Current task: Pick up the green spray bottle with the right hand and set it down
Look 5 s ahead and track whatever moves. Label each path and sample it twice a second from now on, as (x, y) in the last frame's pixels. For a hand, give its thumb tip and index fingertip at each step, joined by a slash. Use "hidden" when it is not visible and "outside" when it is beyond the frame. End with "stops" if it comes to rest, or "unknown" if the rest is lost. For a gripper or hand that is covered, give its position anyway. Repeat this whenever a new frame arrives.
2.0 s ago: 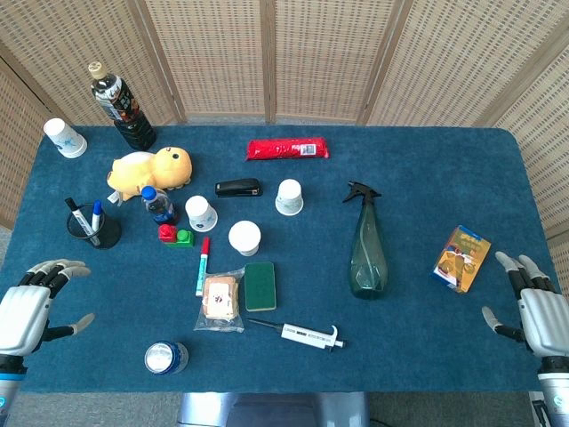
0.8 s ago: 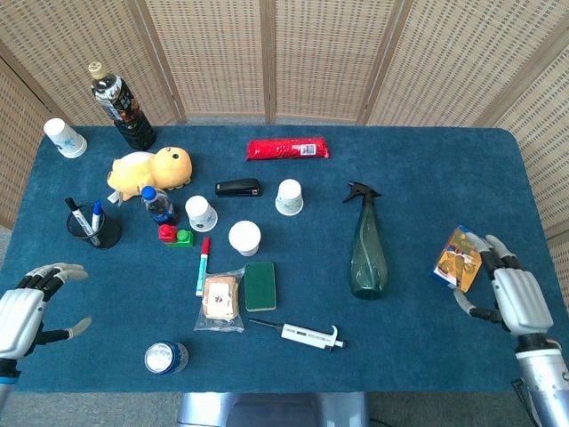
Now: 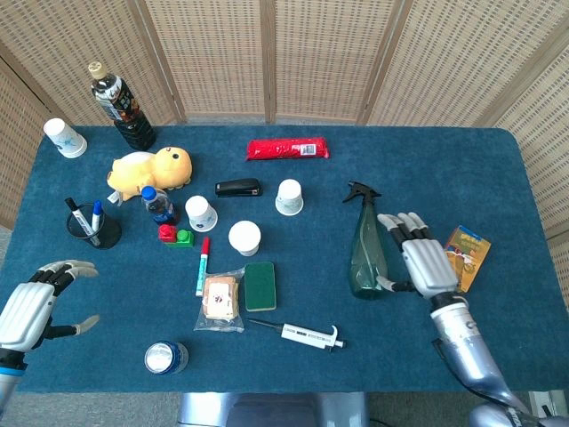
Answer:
green spray bottle: (367, 250) (367, 250) (368, 250) (386, 246) (403, 238) (411, 229) stops
right robot hand: (378, 278)/(378, 216) (349, 277)/(346, 216) (347, 273)/(342, 216) (373, 275)/(370, 221) (403, 267)/(404, 212) (407, 261)/(410, 205) (373, 251)/(378, 196) (375, 230)/(381, 178) (368, 220)/(374, 177) (368, 214)/(377, 174) (369, 211)/(379, 174)

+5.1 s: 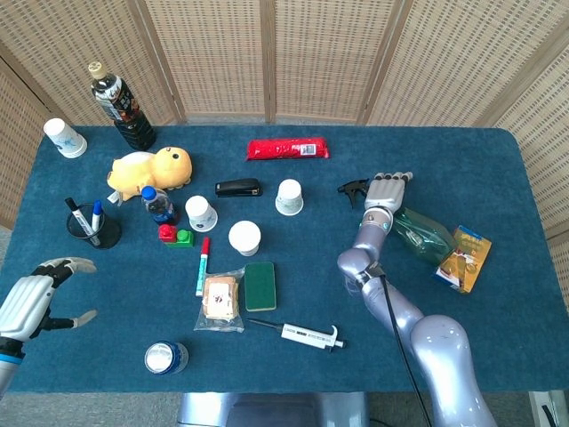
green spray bottle: (411, 229) (411, 229) (409, 232) (398, 224) (388, 213) (380, 203) (375, 206) (374, 217) (371, 222) (372, 224) (378, 226)
right robot hand: (370, 210)/(380, 173) (373, 209)/(379, 189) (373, 210)/(381, 190) (367, 206)/(374, 181) (365, 189)/(379, 163) (373, 174)/(392, 151) (374, 181)/(394, 157) (370, 202)/(389, 171) (362, 216)/(377, 183) (363, 222)/(375, 188) (369, 224)/(383, 191)

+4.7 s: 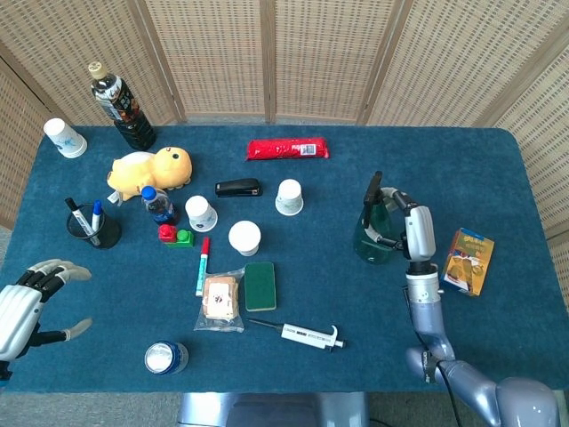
green spray bottle: (374, 226) (381, 226) (387, 227) (389, 228) (390, 228) (392, 228) (395, 227) (398, 227) stops
left robot hand: (92, 319)/(90, 276) (94, 321)/(94, 277) (96, 321)/(97, 277) (95, 322)/(96, 278) (96, 322)/(96, 278) (96, 322)/(97, 278) (97, 321)/(98, 278) (98, 321)/(99, 278) (100, 321)/(101, 278) (105, 321)/(106, 277) (99, 319)/(99, 276)
right robot hand: (365, 223)/(379, 190) (373, 224)/(387, 192) (377, 224)/(395, 194) (380, 224)/(398, 194) (382, 224)/(399, 194) (386, 223)/(397, 194) (392, 220)/(394, 192) (398, 217)/(395, 189) (410, 217)/(406, 188) (432, 222)/(429, 194) (458, 229)/(454, 210)

